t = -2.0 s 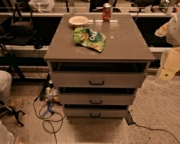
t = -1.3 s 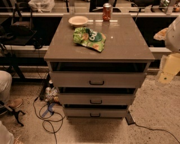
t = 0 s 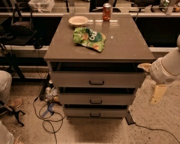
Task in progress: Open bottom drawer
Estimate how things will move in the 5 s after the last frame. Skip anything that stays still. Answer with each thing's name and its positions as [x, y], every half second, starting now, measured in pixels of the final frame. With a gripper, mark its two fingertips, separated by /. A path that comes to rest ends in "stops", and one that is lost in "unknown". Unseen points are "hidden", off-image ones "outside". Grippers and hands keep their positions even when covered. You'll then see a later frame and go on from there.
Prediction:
robot gripper with yellow fingers: [138, 66]/[152, 105] [139, 77]/[149, 113] [139, 92]/[145, 125] [132, 102]/[138, 132] [130, 105]/[137, 135] [127, 108]/[134, 137] [120, 113]/[126, 140] [118, 113]/[124, 139] [114, 112]/[119, 136] [113, 112]/[119, 136] [112, 111]/[117, 134]

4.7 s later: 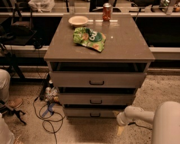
gray drawer with black handle: [95, 110] [95, 110] [95, 110] [95, 110] [95, 110] [95, 111] [95, 113] [95, 115] stops
robot gripper with yellow fingers: [113, 112]/[118, 135] [112, 110]/[116, 133] [110, 108]/[113, 131] [109, 107]/[111, 129] [109, 107]/[109, 124] [109, 109]/[109, 121] [109, 112]/[109, 120] [109, 114]/[109, 120] [109, 114]/[109, 121] [110, 113]/[110, 123] [110, 110]/[111, 129]

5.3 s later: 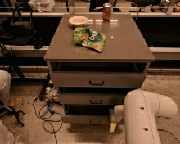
gray drawer with black handle: [95, 115] [95, 115] [95, 116] [95, 118] [95, 119] [95, 118] [95, 118] [95, 118] [95, 118] [95, 120] [95, 123]
robot gripper with yellow fingers: [110, 109]/[111, 132] [109, 113]/[110, 130] [111, 116]/[111, 127] [112, 120]/[112, 130] [112, 121]/[112, 130] [112, 120]/[112, 130] [112, 120]/[113, 132] [113, 118]/[115, 140] [114, 120]/[116, 141] [115, 124]/[115, 137] [116, 130]/[116, 139]

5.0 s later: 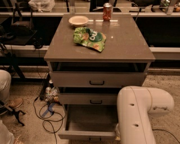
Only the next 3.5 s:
robot gripper with yellow fingers: [116, 130]/[116, 139] [117, 131]/[117, 140] [117, 132]/[117, 141] [117, 132]/[118, 141] [118, 133]/[118, 142] [119, 129]/[120, 143] [120, 125]/[123, 143] [121, 117]/[124, 140]

